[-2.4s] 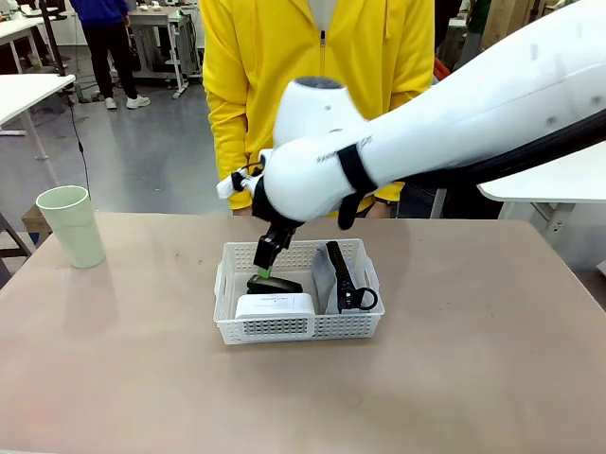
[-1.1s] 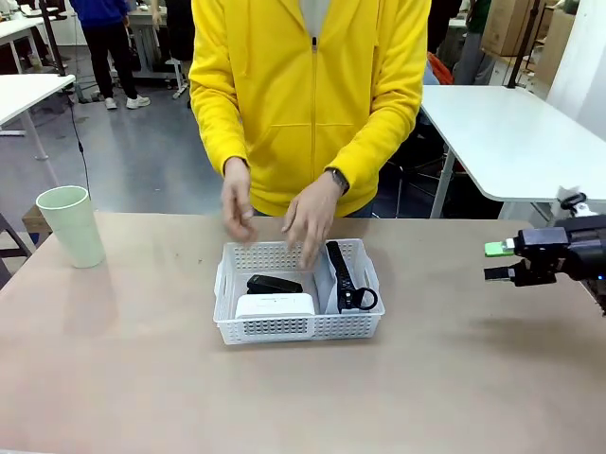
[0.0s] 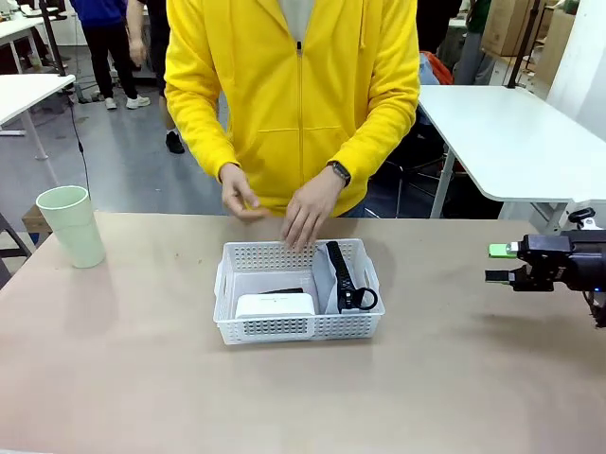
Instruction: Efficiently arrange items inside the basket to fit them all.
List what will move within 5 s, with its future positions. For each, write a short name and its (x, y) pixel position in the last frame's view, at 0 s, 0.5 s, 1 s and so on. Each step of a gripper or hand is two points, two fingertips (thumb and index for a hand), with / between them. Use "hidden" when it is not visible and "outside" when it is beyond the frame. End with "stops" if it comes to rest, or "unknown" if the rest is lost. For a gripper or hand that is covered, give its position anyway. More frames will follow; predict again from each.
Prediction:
hand on the left: (258, 204)/(266, 214) (240, 220)/(236, 229) (227, 232)/(221, 242) (226, 233)/(220, 243) (229, 233)/(223, 243) (242, 230)/(236, 240) (256, 226)/(249, 237) stops
hand on the right: (281, 238)/(286, 249) (336, 216)/(342, 228) (348, 222)/(353, 233) (349, 224)/(353, 235) (351, 225)/(355, 236) (361, 225)/(365, 236) (369, 225)/(373, 236) stops
robot's left gripper: outside outside outside outside outside outside (12, 266)/(2, 262) (28, 265)/(15, 256) (30, 260)/(17, 252) (56, 259)/(44, 252) (63, 266)/(53, 254)

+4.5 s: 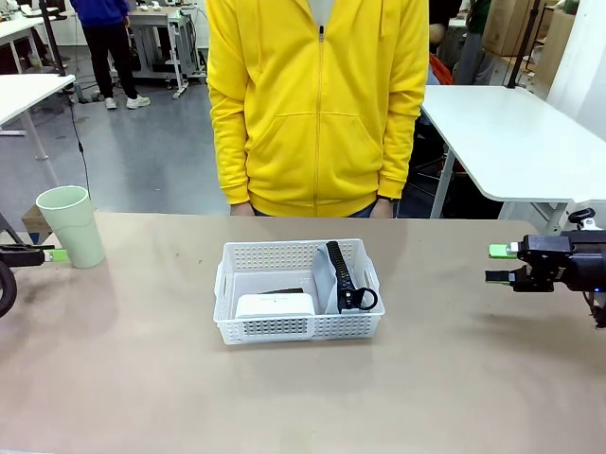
light green cup: (73, 227) (73, 227) (78, 226) (80, 225) (89, 226) (97, 226) (100, 226) (98, 225) (69, 234) (19, 258) (4, 269)
robot's left gripper: (56, 259)/(44, 252) (63, 266)/(53, 254) (72, 263)/(62, 247) (79, 259)/(66, 240) (91, 255)/(79, 236) (103, 247)/(91, 227) (107, 239)/(96, 220) (107, 225)/(105, 223) (85, 224)/(81, 219) outside/(1, 261) outside

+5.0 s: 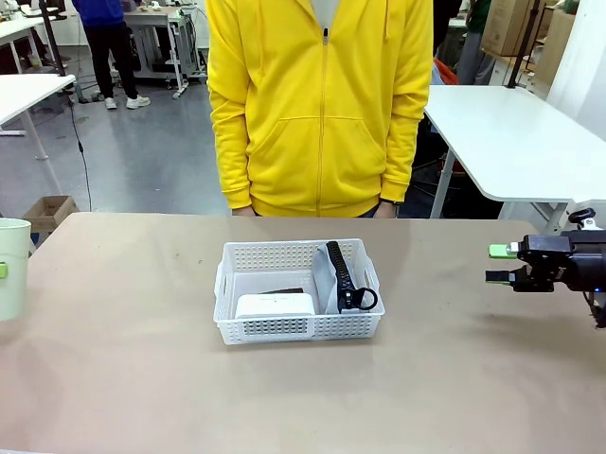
light green cup: (4, 269) (16, 271) (91, 201) (155, 224) (218, 246) (282, 268) (275, 234) (281, 244) (275, 262) (275, 266) (276, 270)
robot's left gripper: outside (8, 279)/(12, 263) (84, 224)/(87, 193) (240, 292)/(247, 243) (268, 303)/(271, 254) (267, 303)/(274, 254) (270, 260)/(279, 222) (280, 269)/(284, 234) (276, 285)/(277, 254) (272, 289)/(274, 259) (276, 286)/(277, 252)

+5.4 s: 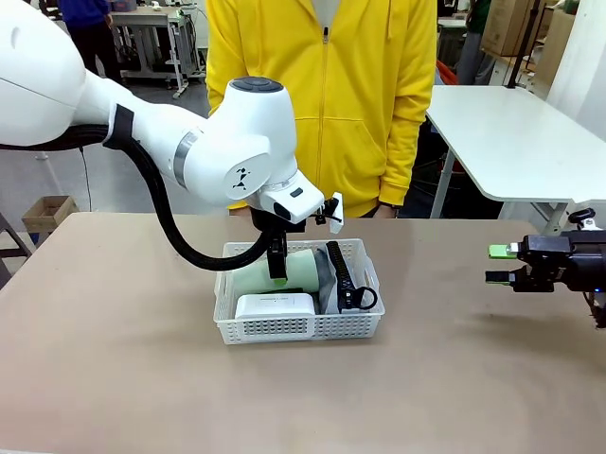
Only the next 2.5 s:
robot's left gripper: (277, 284)/(278, 250) (259, 256)/(256, 226) (110, 216)/(121, 212) (21, 217)/(36, 238) (20, 234)/(37, 257) (18, 227)/(34, 250)

